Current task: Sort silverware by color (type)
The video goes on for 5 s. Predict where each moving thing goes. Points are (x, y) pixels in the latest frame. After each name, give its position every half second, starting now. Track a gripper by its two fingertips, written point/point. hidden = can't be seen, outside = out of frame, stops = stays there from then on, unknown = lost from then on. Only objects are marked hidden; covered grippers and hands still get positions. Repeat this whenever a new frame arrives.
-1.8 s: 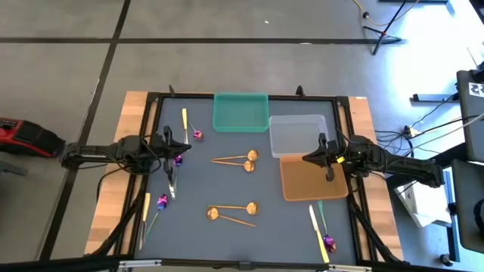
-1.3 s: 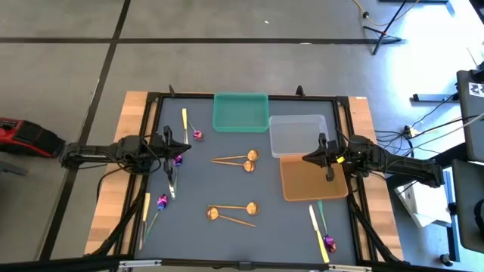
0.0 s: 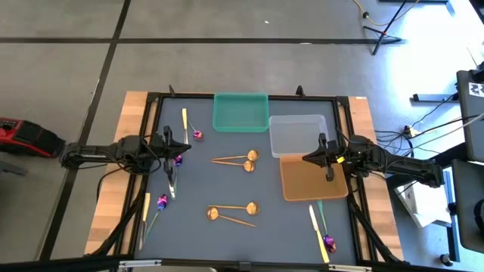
robot's left gripper: (191, 147)/(191, 147) (191, 147)/(191, 147) (191, 147)/(191, 147) (183, 136)/(183, 136) (190, 138)/(190, 139) (197, 146)/(197, 146) stops
robot's right gripper: (303, 159)/(303, 159) (303, 156)/(303, 155) (304, 151)/(304, 151) (298, 146)/(298, 145) (277, 141)/(277, 141) (258, 141)/(258, 141) (238, 147)/(239, 141) (234, 152)/(236, 145) (236, 161)/(237, 156) (237, 159)/(237, 158) (236, 156)/(236, 156)

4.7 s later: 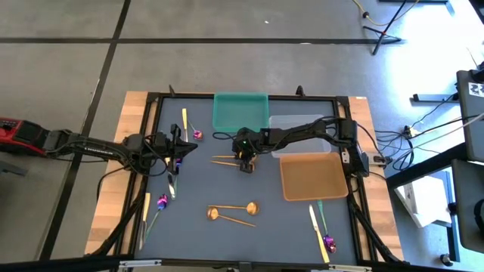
gold spoon: (239, 156) (240, 145) (251, 135) (278, 135) (297, 135) (301, 134) stops
robot's right gripper: (237, 159)/(237, 159) (234, 150)/(234, 150) (251, 134)/(251, 133) (282, 139)/(282, 139) (297, 134)/(297, 134) (302, 132)/(303, 129) (282, 132)/(286, 125) (251, 146)/(254, 138) (230, 157)/(232, 149) (230, 163)/(232, 155) (230, 167)/(231, 159)

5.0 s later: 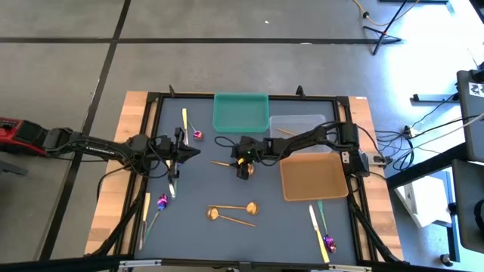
gold spoon: (236, 166) (235, 169) (235, 169) (235, 165) (245, 160) (271, 149) (291, 140) (299, 137) stops
robot's right gripper: (230, 167)/(231, 159) (229, 170)/(230, 162) (230, 170)/(230, 164) (230, 167)/(230, 166) (239, 162)/(239, 161) (271, 150)/(271, 149) (292, 136)/(292, 135) (297, 132)/(297, 131) (290, 134)/(292, 128) (270, 152)/(271, 144) (251, 184)/(251, 176)

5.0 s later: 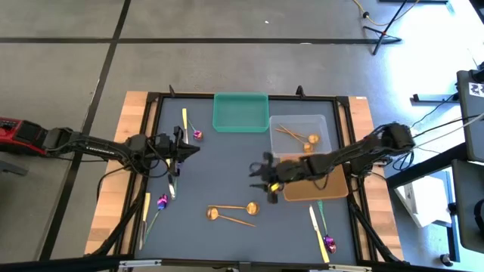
gold spoon: (238, 208) (238, 208) (238, 208) (238, 205) (237, 190) (240, 165) (256, 150) (281, 140) (296, 134) stops
robot's left gripper: (200, 149)/(200, 149) (200, 153)/(200, 153) (199, 152)/(199, 152) (199, 152)/(199, 152) (200, 154)/(200, 154) (201, 156)/(201, 156) (201, 161)/(201, 162) stops
robot's right gripper: (250, 187)/(249, 178) (237, 209)/(235, 201) (233, 212)/(232, 204) (233, 207)/(233, 207) (233, 188)/(233, 187) (235, 163)/(235, 162) (258, 146)/(258, 146) (287, 133)/(287, 132) (293, 131)/(294, 131) (292, 131)/(294, 126) (266, 156)/(266, 148)

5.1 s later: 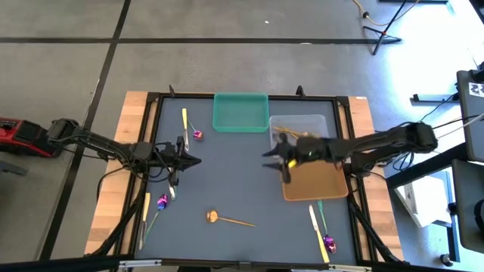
gold spoon: (226, 219) (226, 219) (226, 219) (226, 219) (226, 220) (226, 221) (232, 214) (249, 195) (271, 165) (286, 139) (291, 134)
robot's left gripper: (201, 161)/(201, 161) (200, 170)/(200, 170) (205, 196)/(205, 196) (203, 215)/(203, 215) (203, 215)/(203, 215) (205, 214)/(205, 214) (205, 214)/(205, 214) (204, 214)/(204, 214) (205, 213)/(205, 213) (207, 211)/(207, 211) (211, 204)/(211, 204)
robot's right gripper: (262, 165)/(262, 157) (243, 200)/(242, 192) (226, 211)/(225, 202) (224, 222)/(223, 214) (227, 223)/(227, 217) (227, 220)/(227, 219) (234, 213)/(234, 212) (249, 198)/(249, 198) (274, 163)/(274, 162) (290, 137)/(290, 137) (292, 132)/(293, 130)

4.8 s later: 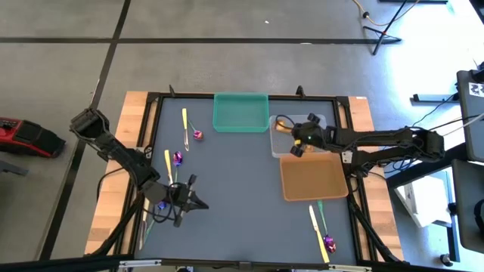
robot's left gripper: (209, 208)/(209, 208) (217, 191)/(217, 194) (223, 165)/(224, 170) (206, 140)/(208, 144) (198, 135)/(200, 139) (201, 133)/(203, 138) (205, 131)/(206, 132) (208, 132)/(208, 132) (208, 127)/(208, 127) (212, 113)/(213, 114) (232, 106)/(233, 106)
robot's right gripper: (292, 132)/(292, 132) (285, 135)/(288, 128) (265, 146)/(267, 137) (258, 156)/(260, 146) (255, 154)/(256, 143) stops

